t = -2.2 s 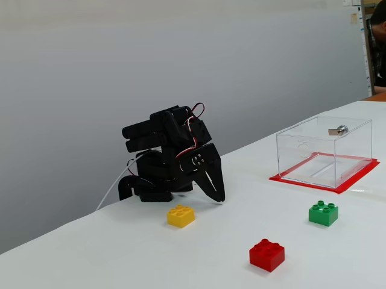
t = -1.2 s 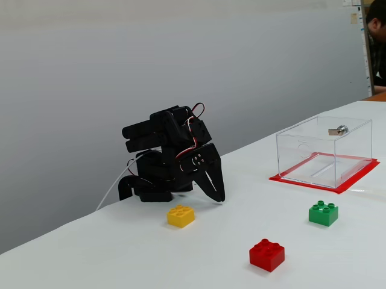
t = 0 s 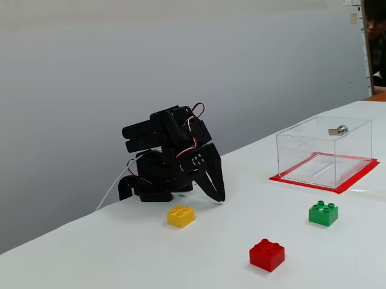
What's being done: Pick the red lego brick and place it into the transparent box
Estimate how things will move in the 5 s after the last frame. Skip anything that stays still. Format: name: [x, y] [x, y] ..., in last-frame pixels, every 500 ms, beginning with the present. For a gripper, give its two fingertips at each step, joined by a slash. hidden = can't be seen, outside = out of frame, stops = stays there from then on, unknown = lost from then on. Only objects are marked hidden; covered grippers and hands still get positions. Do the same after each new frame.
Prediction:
gripper: [221, 198]/[221, 198] [233, 183]/[233, 183] [238, 163]/[238, 163] [244, 173]/[244, 173] [263, 190]/[263, 190] [259, 216]/[259, 216] [260, 227]/[254, 230] [263, 237]/[248, 246] [263, 250]/[249, 261] [262, 248]/[247, 258] [272, 239]/[257, 249]

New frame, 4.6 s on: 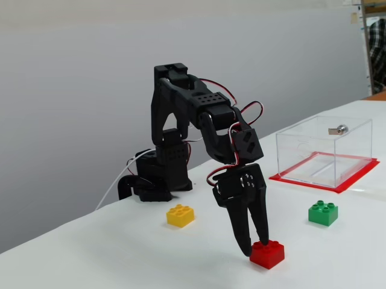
red lego brick: [267, 253] [266, 253] [266, 253] [266, 253] [266, 253] [268, 248] [273, 236] [276, 170] [289, 110] [310, 90] [316, 96]
gripper: [263, 245]/[248, 256] [275, 238]/[260, 248] [270, 242]/[254, 253] [270, 244]/[254, 256] [270, 245]/[256, 256] [269, 249]/[258, 258] [269, 249]/[259, 257] [279, 187]/[270, 190] [291, 127]/[286, 129] [306, 106]/[308, 106] [315, 104]/[322, 104]

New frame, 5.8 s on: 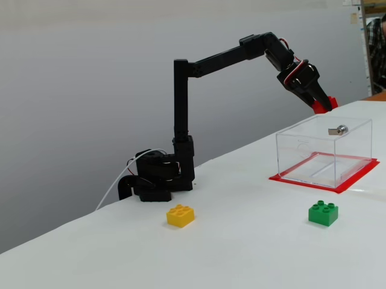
red lego brick: [324, 105] [326, 133] [327, 162] stops
gripper: [308, 115]/[317, 115] [305, 119]/[318, 119] [307, 120]/[317, 120] [310, 108]/[310, 108] [298, 88]/[298, 88] [267, 96]/[267, 96] [241, 146]/[241, 146] [238, 158]/[238, 158] [242, 178]/[242, 178] [236, 196]/[236, 196] [224, 198]/[224, 198]

